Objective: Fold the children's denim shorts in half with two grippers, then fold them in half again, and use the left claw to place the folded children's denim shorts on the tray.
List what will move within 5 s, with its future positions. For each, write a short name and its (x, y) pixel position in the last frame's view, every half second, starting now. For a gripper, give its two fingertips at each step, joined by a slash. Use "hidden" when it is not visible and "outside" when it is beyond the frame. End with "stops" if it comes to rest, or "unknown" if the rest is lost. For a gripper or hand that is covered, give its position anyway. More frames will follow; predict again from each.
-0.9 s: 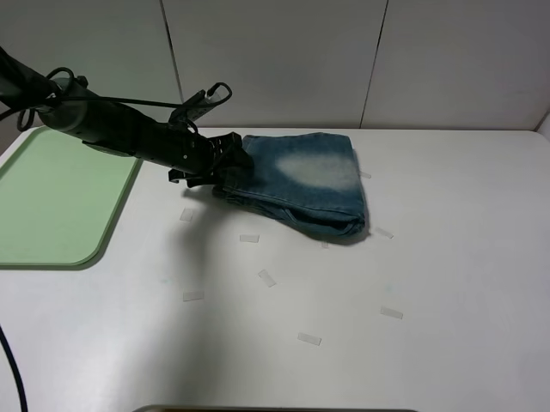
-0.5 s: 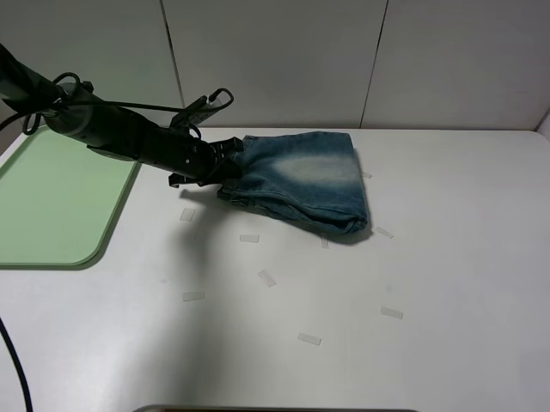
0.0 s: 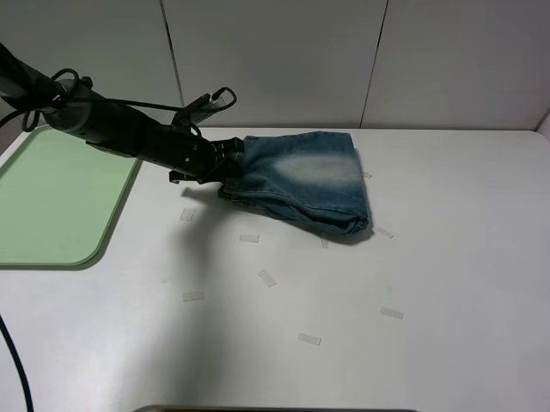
folded denim shorts: (302, 179) (273, 179) (204, 193) (135, 190) (85, 180) (62, 173) (58, 173) (57, 175) (55, 180) stops
left gripper: (248, 167)/(247, 173) (226, 144)/(223, 149) (152, 162)/(148, 165) (84, 161)/(80, 163) (32, 152)/(28, 155) (17, 150)/(12, 152) (17, 149)/(12, 152) (25, 146)/(10, 146) (32, 134)/(1, 124) (9, 68)/(0, 66) outside

